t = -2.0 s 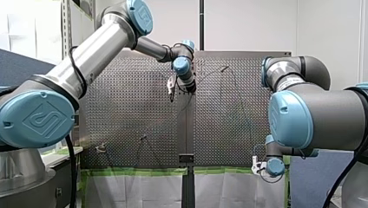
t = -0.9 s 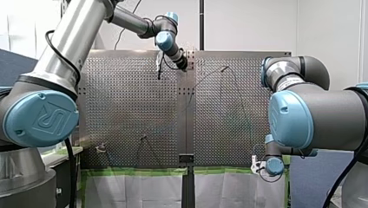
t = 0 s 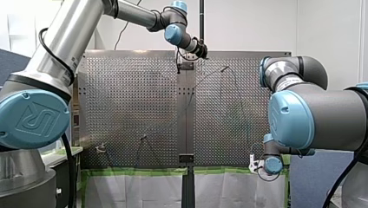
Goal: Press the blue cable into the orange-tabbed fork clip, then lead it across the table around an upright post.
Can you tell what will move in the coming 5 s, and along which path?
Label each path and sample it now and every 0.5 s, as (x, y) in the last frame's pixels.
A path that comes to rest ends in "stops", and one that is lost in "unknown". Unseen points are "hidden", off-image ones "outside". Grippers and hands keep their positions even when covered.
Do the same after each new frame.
robot's left gripper: (207, 54) (211, 55) (207, 60) (206, 63) (205, 64) (204, 66) (196, 61) (187, 50) (183, 39) (182, 49) (181, 61)

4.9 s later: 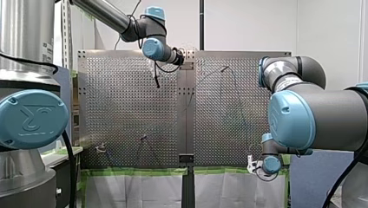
robot's left gripper: (181, 59) (177, 69) (171, 81) (169, 106) (163, 118) (159, 124) (165, 117) stops

